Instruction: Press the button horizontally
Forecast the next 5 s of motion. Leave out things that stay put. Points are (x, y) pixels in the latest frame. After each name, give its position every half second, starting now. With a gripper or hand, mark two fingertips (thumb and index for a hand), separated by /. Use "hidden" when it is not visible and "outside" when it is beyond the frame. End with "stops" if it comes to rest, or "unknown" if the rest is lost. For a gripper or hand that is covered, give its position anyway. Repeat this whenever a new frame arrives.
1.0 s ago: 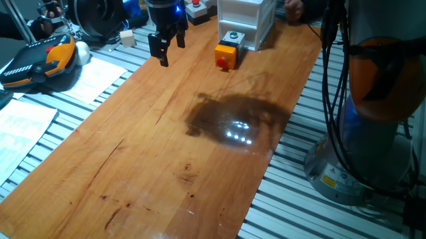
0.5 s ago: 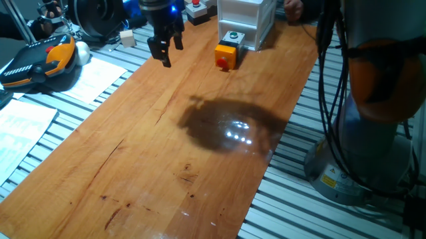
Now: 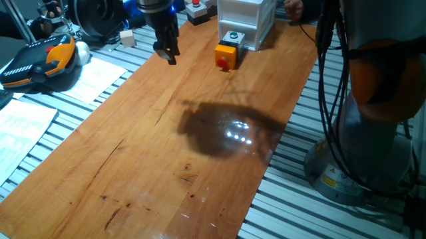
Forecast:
human hand on the left: (53, 13)/(60, 9) (53, 13)/(60, 9) (53, 13)/(59, 9) (38, 8)/(42, 5) (29, 4)/(32, 2) (31, 4)/(35, 2) (41, 9)/(45, 5) (45, 9)/(52, 4) (49, 7)/(55, 2) (46, 7)/(52, 2) (31, 9)/(34, 5)
gripper: (173, 61)/(176, 53) (174, 57)/(174, 57) (174, 57)/(174, 57) (174, 57)/(174, 57) (174, 57)/(174, 57) (177, 56)/(177, 56) (192, 60)/(192, 60) (202, 63)/(202, 63) (208, 57)/(208, 57) stops

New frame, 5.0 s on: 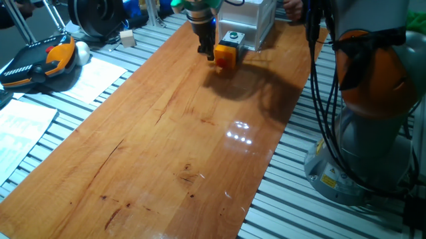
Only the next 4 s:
human hand on the left: (31, 9)/(34, 5) (35, 10)/(39, 6) (38, 9)/(43, 5) (41, 9)/(46, 4) (42, 9)/(47, 5) (41, 9)/(47, 4) (31, 9)/(34, 5) (23, 7)/(26, 3) (24, 5)/(28, 2)
gripper: (210, 58)/(210, 58) (212, 59)/(212, 59) (216, 62)/(216, 62) (219, 62)/(219, 62) (222, 61)/(222, 61) (219, 63)/(219, 63) (211, 65)/(211, 65) (204, 62)/(204, 62) (206, 58)/(206, 58)

